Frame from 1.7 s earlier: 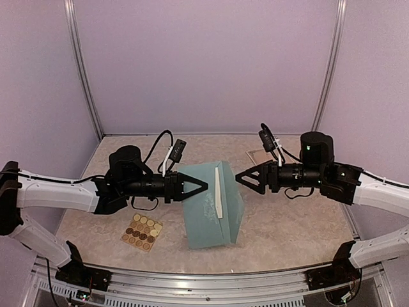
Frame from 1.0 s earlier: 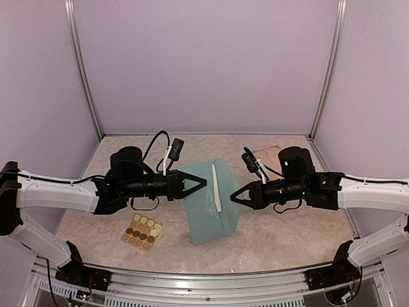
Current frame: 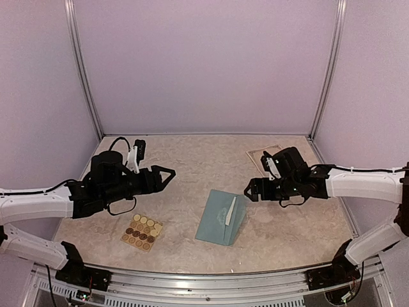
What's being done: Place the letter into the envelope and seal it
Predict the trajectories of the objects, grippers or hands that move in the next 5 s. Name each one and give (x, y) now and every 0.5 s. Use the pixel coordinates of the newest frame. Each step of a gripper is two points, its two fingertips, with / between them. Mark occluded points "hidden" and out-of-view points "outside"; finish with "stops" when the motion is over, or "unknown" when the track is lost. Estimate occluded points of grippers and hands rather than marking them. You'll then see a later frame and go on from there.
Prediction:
cream letter with ornate border: (275, 167) (275, 167) (275, 167) (275, 167) (272, 166) (268, 165) (260, 165) (258, 165) (258, 166) (258, 167) (261, 188)
robot's left gripper: (160, 175)/(174, 172) (108, 151)/(123, 143) (102, 155)/(117, 147) (103, 156)/(118, 148) (103, 156)/(118, 148) (103, 156)/(118, 148) (113, 159)/(128, 152) (170, 152)/(184, 147) (184, 156)/(198, 153) (185, 160)/(199, 156) (187, 162)/(200, 159)
robot's right gripper: (245, 192)/(266, 192) (287, 181)/(309, 184) (287, 174)/(308, 177) (288, 174)/(308, 176) (293, 174)/(304, 175) (296, 174)/(299, 175) (275, 184)/(280, 184) (276, 170)/(284, 173) (261, 166)/(270, 168) (247, 177)/(256, 177) (245, 202)/(254, 203)

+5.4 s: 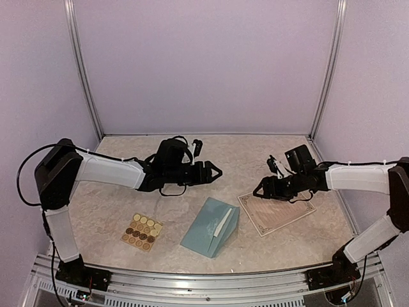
cream letter with ornate border: (276, 209) (275, 208) (269, 205) (265, 204) (262, 200) (256, 199) (252, 187) (247, 171) (246, 168) (251, 167) (231, 167)
robot's left gripper: (208, 176)/(222, 173) (229, 187)/(242, 184) (231, 197)/(243, 194) (229, 196)/(242, 192) (231, 194)/(243, 190) (234, 197)/(237, 196) (233, 176)/(233, 176) (216, 163)/(216, 163) (213, 161)/(215, 162) (170, 159)/(178, 156) (155, 160)/(165, 154)
robot's right gripper: (255, 193)/(268, 195) (284, 193)/(299, 199) (278, 199)/(291, 206) (275, 199)/(288, 205) (268, 199)/(281, 204) (264, 197)/(277, 203) (272, 175)/(287, 180) (276, 161)/(286, 159) (276, 162)/(276, 161) (273, 161)/(273, 161) (242, 161)/(242, 161)

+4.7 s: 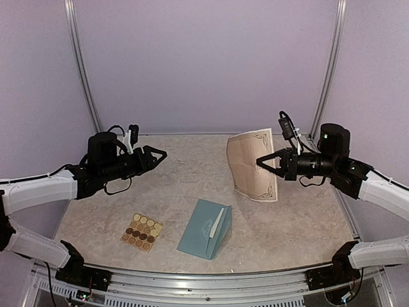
cream letter with ornate border: (253, 166) (213, 168) (203, 166) (222, 168) (222, 169) (222, 170) (222, 171) (221, 172) (221, 172) (220, 176) (217, 181)
robot's left gripper: (157, 159)/(166, 154) (157, 162)/(166, 156) (193, 166)/(198, 168) (200, 164)/(203, 168) (207, 167)/(209, 173) (208, 168)/(208, 168) (207, 173)/(207, 173) (207, 175)/(207, 175) (209, 179)/(209, 180) (208, 178)/(208, 178) (202, 174)/(203, 174)
robot's right gripper: (257, 161)/(257, 161) (242, 162)/(242, 162) (234, 155)/(234, 155) (232, 159)/(232, 158) (233, 161)/(233, 161) (232, 158)/(231, 156) (248, 162)/(239, 153) (244, 160)/(241, 157) (242, 153)/(242, 153) (247, 160)/(241, 153) (245, 172)/(239, 164)

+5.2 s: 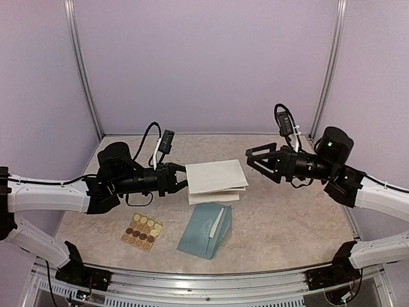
cream letter with ornate border: (216, 182) (215, 182) (214, 183) (220, 188) (216, 200) (214, 206) (207, 178) (206, 166) (220, 162) (236, 166) (247, 169)
robot's left gripper: (200, 174)/(200, 174) (199, 175)/(199, 175) (200, 175)/(201, 177) (179, 164)/(183, 167) (199, 182)/(205, 189) (205, 202)/(205, 203) (195, 180)/(196, 180) (191, 164)/(191, 164) (196, 175)/(203, 178) (218, 195)/(227, 196) (220, 208)/(229, 208)
robot's right gripper: (248, 160)/(247, 152) (232, 169)/(235, 167) (230, 170)/(230, 170) (234, 175)/(234, 175) (224, 186)/(224, 186) (224, 193)/(224, 192) (222, 179)/(231, 173) (214, 167)/(215, 165) (221, 162)/(221, 162) (245, 169)/(245, 169) (252, 170)/(252, 170)

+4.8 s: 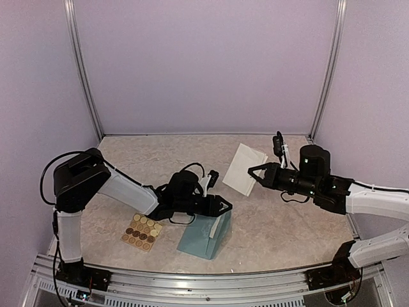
cream letter with ornate border: (245, 169) (248, 170) (247, 175) (242, 183) (227, 201) (224, 209) (223, 214) (222, 217) (222, 219) stops
robot's left gripper: (222, 206)/(231, 207) (215, 205)/(224, 205) (200, 200)/(210, 199) (184, 198)/(196, 194) (182, 216)/(194, 211) (181, 223)/(193, 218) stops
robot's right gripper: (250, 170)/(250, 170) (253, 171)/(253, 171) (254, 175)/(254, 175) (243, 180)/(244, 180) (229, 201)/(229, 201) (228, 210)/(228, 210) (227, 213)/(227, 213) (226, 216)/(226, 216) (224, 219)/(224, 219) (226, 220)/(226, 220) (228, 221)/(228, 221)

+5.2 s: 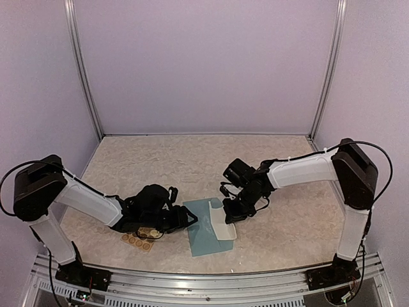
robot's left gripper: (186, 224)/(197, 220) (187, 223)/(197, 219) (188, 223)/(198, 219) (185, 222)/(195, 219) (187, 220)/(197, 217) (190, 219)/(199, 216) (191, 219)/(200, 215) (190, 218)/(199, 215) (185, 214)/(194, 211) (190, 221)/(198, 218) (193, 221)/(199, 219)
robot's right gripper: (226, 222)/(227, 222) (219, 220)/(220, 220) (213, 221)/(222, 220) (219, 216)/(231, 214) (220, 219)/(231, 217) (216, 219)/(226, 217) (212, 219)/(221, 217) (212, 218)/(224, 215) (236, 201)/(248, 199) (241, 214)/(248, 213) (221, 219)/(225, 219)

